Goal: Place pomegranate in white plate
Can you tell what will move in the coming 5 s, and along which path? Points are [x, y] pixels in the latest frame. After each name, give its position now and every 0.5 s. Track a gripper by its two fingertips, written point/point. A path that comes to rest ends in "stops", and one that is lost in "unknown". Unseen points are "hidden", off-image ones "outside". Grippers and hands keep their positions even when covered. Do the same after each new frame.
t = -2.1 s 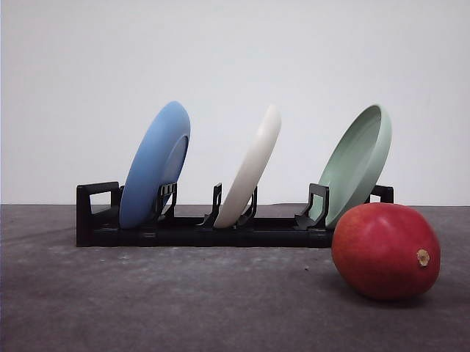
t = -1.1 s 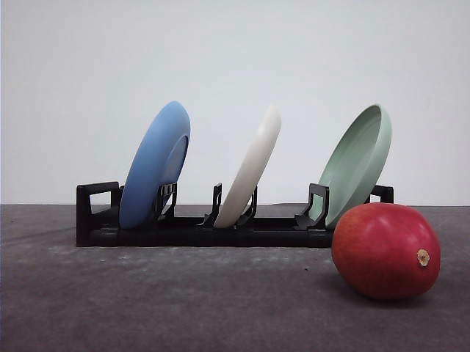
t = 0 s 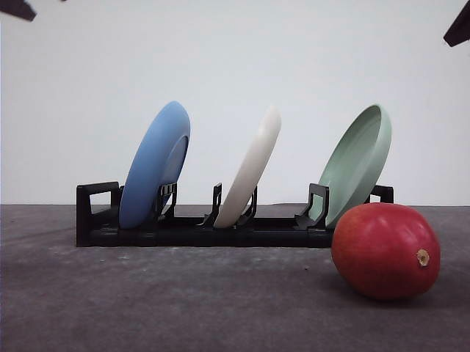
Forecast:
white plate: [248, 166] [248, 166] [248, 166] [248, 166] [248, 166] [245, 165] [243, 131] [209, 72] [163, 94] [161, 163] [170, 210]
left gripper: [33, 18]/[64, 0] [112, 61]/[148, 50] [196, 106]/[238, 104] [241, 136]/[281, 138] [250, 148]/[281, 151] [249, 140]/[273, 143] [245, 82]/[271, 84] outside [195, 13]/[214, 4] [227, 108]/[248, 100] [241, 153]/[272, 143]
right gripper: [445, 39]/[451, 45] [444, 37]/[458, 46] [442, 35]/[465, 47] stops

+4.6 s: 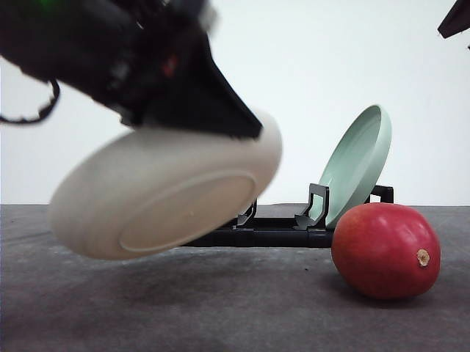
white plate: [166, 183] [172, 220] [178, 256] [182, 285] stops
red pomegranate: [386, 252] [386, 252] [386, 252] [386, 252] [386, 252] [386, 252] [386, 252] [386, 252] [376, 224] [270, 197] [201, 213]
left gripper: [239, 143]/[260, 135] [242, 156]/[276, 146] [244, 170]/[292, 158] [231, 176]/[289, 163] [152, 155]/[205, 143] [73, 135]/[121, 122] [10, 118]/[54, 106] stops
right gripper: [441, 34]/[469, 48] [441, 34]/[469, 48] [441, 34]/[469, 48] [436, 40]/[466, 54] [409, 69]/[453, 87] [382, 97]/[440, 120] [356, 143]/[431, 165] [342, 222]/[436, 227] [331, 220]/[424, 214] [227, 192]/[317, 191] [158, 209]/[248, 208]

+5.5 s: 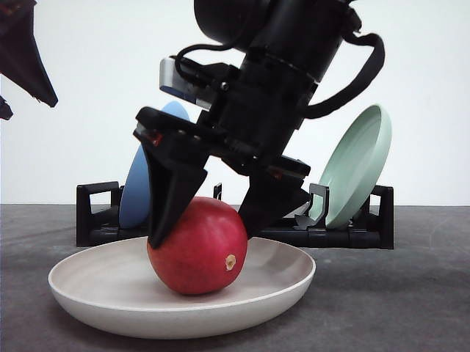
red pomegranate: [197, 246] [191, 245] [189, 243] stops
left gripper: [10, 118]/[54, 106] [10, 118]/[54, 106] [10, 118]/[54, 106] [13, 117]/[46, 108] [20, 115]/[31, 112] [18, 108]/[29, 104] outside outside outside outside outside
right gripper: [154, 246]/[243, 235] [146, 155]/[228, 175] [244, 120]/[311, 147] [346, 131]/[389, 149] [396, 142]/[408, 147] [397, 142]/[408, 147] [397, 142]/[408, 147] [397, 142]/[408, 147] [397, 141]/[408, 146] [397, 140]/[408, 145] outside

